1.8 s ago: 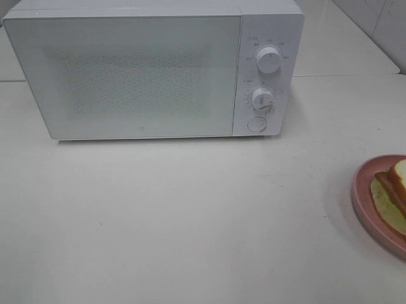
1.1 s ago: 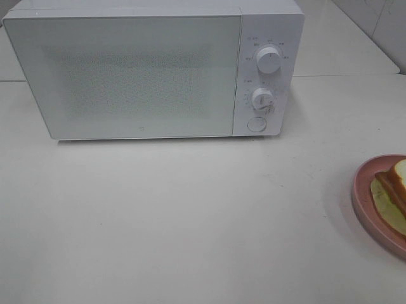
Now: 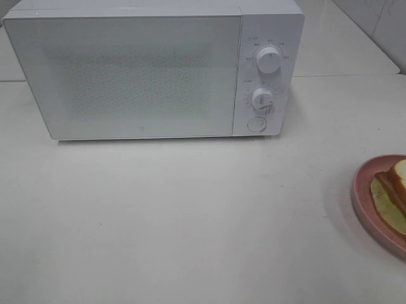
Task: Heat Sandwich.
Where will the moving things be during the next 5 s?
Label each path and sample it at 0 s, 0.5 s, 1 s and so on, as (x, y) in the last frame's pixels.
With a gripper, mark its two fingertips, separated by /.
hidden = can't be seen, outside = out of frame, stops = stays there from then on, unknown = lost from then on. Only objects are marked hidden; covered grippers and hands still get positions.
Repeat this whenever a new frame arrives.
black robot gripper: outside outside outside (375, 64)/(380, 55) (318, 106)/(324, 89) (277, 149)/(286, 127) (264, 157)/(274, 139) (275, 141)/(283, 130) (293, 138)/(296, 132) (292, 154)/(294, 149) (284, 163)/(285, 158)

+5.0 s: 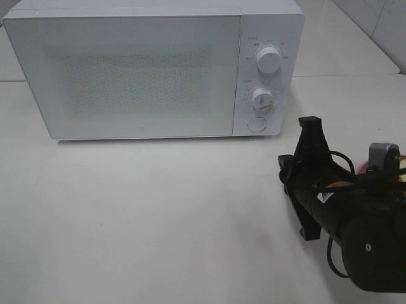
white microwave door: (131, 78) (131, 78) (131, 78) (131, 78) (131, 78) (129, 84) (110, 112) (74, 138) (61, 146) stops
black robot gripper: (284, 163)/(285, 158) (271, 148)/(272, 143) (258, 132)/(259, 128) (255, 128)/(257, 124) (255, 127)/(256, 123) (254, 125)/(256, 122) (254, 125)/(256, 122) (255, 125)/(256, 122) (254, 128)/(255, 125) (250, 140)/(253, 135) (251, 158)/(255, 152)

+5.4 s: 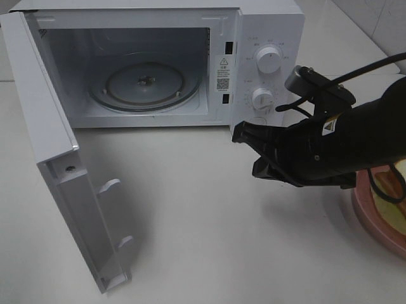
pink plate with sandwich: (403, 205) (403, 205) (403, 205) (403, 205) (403, 205) (403, 205) (403, 206) (403, 207) (403, 207) (403, 202) (403, 193)
black robot gripper: (254, 174)/(258, 166) (284, 186)/(294, 179) (313, 199)/(330, 193) (343, 212)/(367, 206) (347, 217)/(368, 208) (351, 221)/(370, 209) (354, 225)/(371, 210) (357, 224)/(373, 210) (360, 224)/(373, 212) (363, 224)/(372, 213) (364, 220)/(373, 209)

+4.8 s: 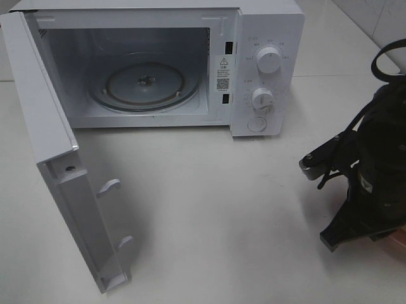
pink plate with sandwich: (403, 198) (403, 186) (398, 174) (377, 185) (333, 186) (288, 187) (244, 189) (242, 193) (240, 175) (246, 164) (240, 153)
black robot gripper: (363, 224)/(372, 212) (365, 215)/(374, 204) (368, 212)/(376, 200) (360, 227)/(364, 210) (333, 219)/(332, 196) (305, 212)/(299, 182) (278, 205)/(267, 168) (277, 206)/(265, 169) (274, 185)/(265, 150) (284, 170)/(277, 137) (278, 155)/(273, 124)

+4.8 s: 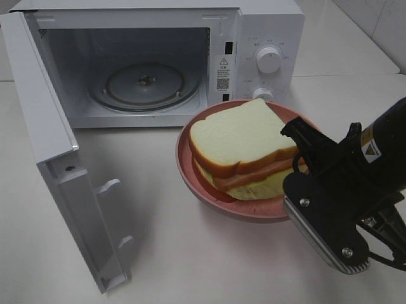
pink plate with sandwich: (250, 158) (225, 146) (195, 140) (170, 131) (148, 120) (136, 109) (131, 100) (129, 90) (132, 83) (134, 83) (141, 84)
black robot gripper: (289, 161)/(285, 129) (262, 146)/(256, 116) (230, 135)/(223, 108) (202, 124)/(195, 97) (177, 113)/(170, 86) (163, 101)/(156, 75) (155, 89)/(148, 64) (150, 80)/(143, 56) (149, 76)/(143, 53) (149, 77)/(144, 55) (154, 81)/(150, 57)

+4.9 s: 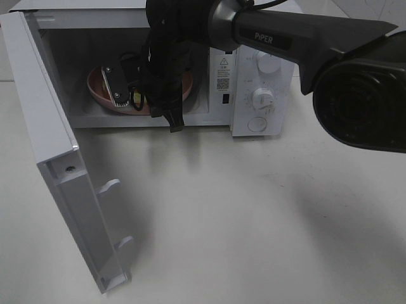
black robot gripper: (154, 80)/(150, 58) (154, 81)/(152, 56) (155, 82)/(154, 53) (157, 83)/(157, 49) (159, 85)/(160, 44) (164, 87)/(168, 41) (177, 94)/(184, 45) (195, 104)/(208, 45) (221, 131)/(241, 71) (249, 163)/(277, 107) (283, 195)/(318, 141)

